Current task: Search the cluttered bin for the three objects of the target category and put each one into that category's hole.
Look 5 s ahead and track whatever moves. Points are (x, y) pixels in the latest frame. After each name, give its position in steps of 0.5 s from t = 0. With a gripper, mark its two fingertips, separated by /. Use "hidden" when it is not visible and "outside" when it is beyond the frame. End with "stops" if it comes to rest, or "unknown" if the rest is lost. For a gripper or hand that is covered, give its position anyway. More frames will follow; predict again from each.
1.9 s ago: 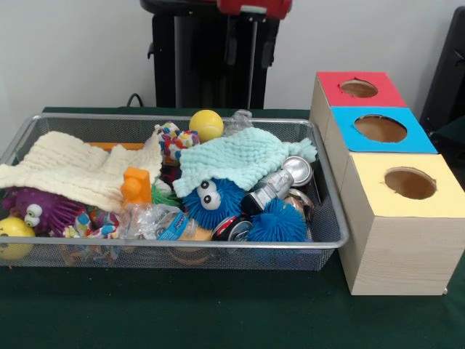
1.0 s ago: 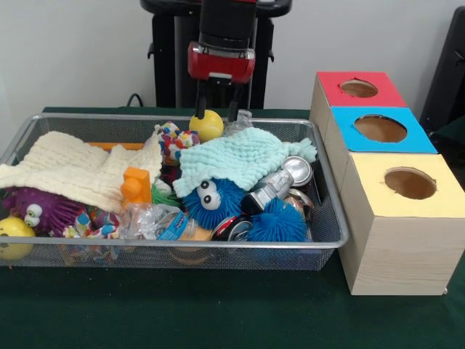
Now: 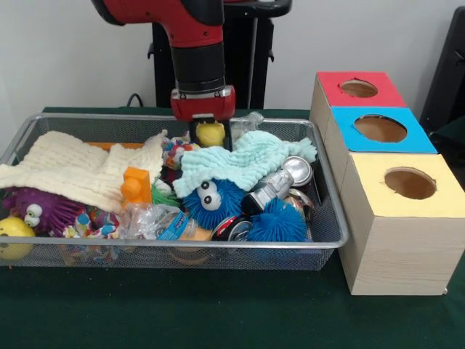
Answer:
yellow tennis ball: (210, 133) (224, 133) (229, 132) (223, 132) (223, 132) (223, 132) (223, 132) (223, 132) (223, 132) (222, 132) (210, 129)
polka-dot wrapper: (179, 151) (190, 149) (195, 144) (194, 145) (193, 144) (193, 144) (193, 144) (193, 144) (193, 144) (193, 144) (186, 148)
clear crushed plastic bottle: (244, 128) (257, 129) (262, 132) (256, 133) (256, 132) (256, 132) (256, 132) (256, 132) (256, 132) (255, 134) (250, 136)
gripper: (223, 156)/(200, 157) (245, 156)/(222, 160) (250, 160)/(250, 160) (273, 149)/(273, 149) (282, 138)/(256, 142) (263, 136)/(238, 138) (243, 138)/(219, 138) (225, 142)/(200, 141) (232, 141)/(208, 139) (249, 168)/(227, 167) (232, 197)/(211, 196)

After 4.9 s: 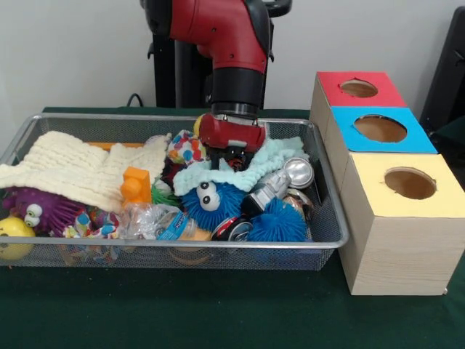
mint green towel: (239, 167) (235, 167) (196, 168) (156, 166) (152, 164) (160, 163) (143, 149) (125, 139) (100, 141) (75, 145) (61, 150)
plush tiger toy: (234, 164) hidden hidden (217, 167) stops
clear crushed plastic bottle: (251, 136) (248, 137) (244, 137) stops
orange toy block: (136, 188) (135, 188) (132, 188) (137, 190) (146, 194) (148, 196) (137, 191) (131, 190) (126, 198) (122, 206) (122, 211)
blue spiky ball with eyes: (212, 203) (207, 204) (204, 202) (202, 201) (203, 201) (204, 201) (203, 200) stops
gripper: (235, 195)/(214, 193) (220, 201)/(220, 201) (149, 183)/(149, 183) (116, 170)/(116, 170) (129, 162)/(129, 162) (139, 147)/(139, 147) (109, 121)/(109, 121) (83, 116)/(83, 116) (67, 110)/(67, 110) (31, 103)/(31, 103) (12, 112)/(12, 112)

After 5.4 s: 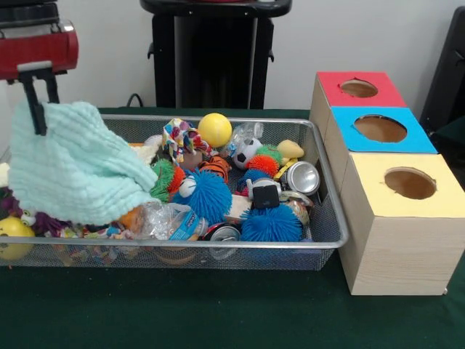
mint green towel: (78, 164) (116, 172) (136, 170) (134, 166) (102, 151) (58, 140) (42, 138) (61, 141) (96, 164) (117, 188) (115, 199)
orange toy block: (129, 215) (129, 216) (129, 216) (129, 216) (127, 214) (121, 209) (118, 207) (122, 209) (126, 214) stops
gripper: (42, 133)/(42, 133) (119, 144)/(119, 144) (150, 149)/(150, 149) (146, 148)/(146, 148) (74, 115)/(74, 115) (6, 87)/(6, 87) outside (14, 86)/(14, 86) (79, 104)/(79, 104) (144, 121)/(112, 131) (154, 122)/(123, 132)

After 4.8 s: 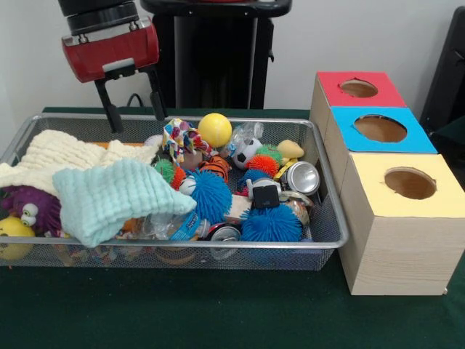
gripper: (153, 122)/(121, 132) (168, 118)/(137, 127) (229, 119)/(201, 127) (260, 128)/(234, 133) (226, 130)/(201, 130) (189, 124)/(164, 121) (154, 146)/(128, 141) (163, 158)/(138, 153) (184, 138)/(159, 135) (196, 120)/(171, 118) (185, 133)/(158, 130)

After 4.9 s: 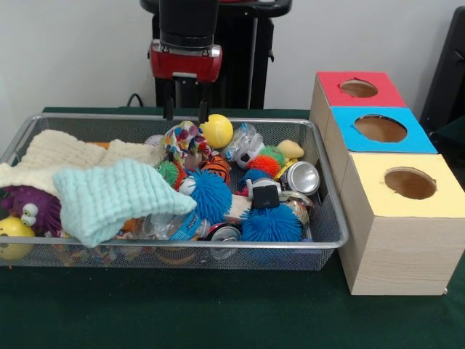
polka-dot wrapper: (185, 142) (185, 142) (185, 142) (185, 142) (185, 142) (185, 142) (184, 142) (173, 143) (166, 145) (165, 145) (176, 142)
gripper: (192, 124)/(166, 122) (172, 139)/(143, 134) (187, 143)/(158, 140) (213, 153)/(185, 152) (250, 163)/(223, 163) (247, 169)/(223, 169) (230, 166)/(207, 164) (201, 175)/(179, 171) (190, 191)/(167, 187) (194, 195)/(170, 193) (218, 175)/(194, 175)

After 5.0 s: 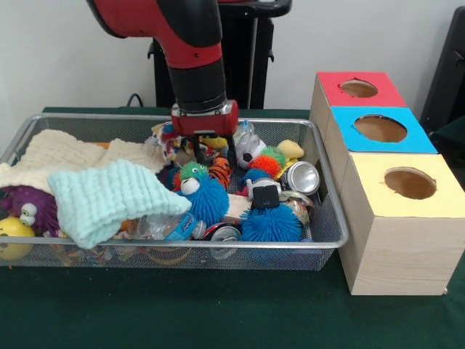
plush tiger toy: (220, 170) (221, 171) (221, 173) (215, 172) (201, 168) (180, 166) (179, 152) (203, 111) (240, 83) (282, 74) (318, 63)
yellow tennis ball: (214, 132) (214, 131) (212, 133) (206, 130) hidden (199, 127) (209, 128) (213, 129) stops
polka-dot wrapper: (177, 141) (177, 142) (178, 142) (174, 143) (165, 144) (154, 145) (152, 129) (173, 107) (196, 100) (178, 115) (177, 115)
clear crushed plastic bottle: (242, 140) (243, 142) (241, 149) (231, 154) (225, 161) stops
gripper: (229, 166)/(207, 167) (248, 158)/(226, 160) (248, 176)/(225, 176) (232, 181)/(210, 180) (208, 183)/(187, 180) (166, 186)/(165, 186) (167, 172)/(166, 171) (203, 115)/(201, 115) (241, 94)/(239, 94) (289, 86)/(287, 86) (317, 75)/(316, 75)

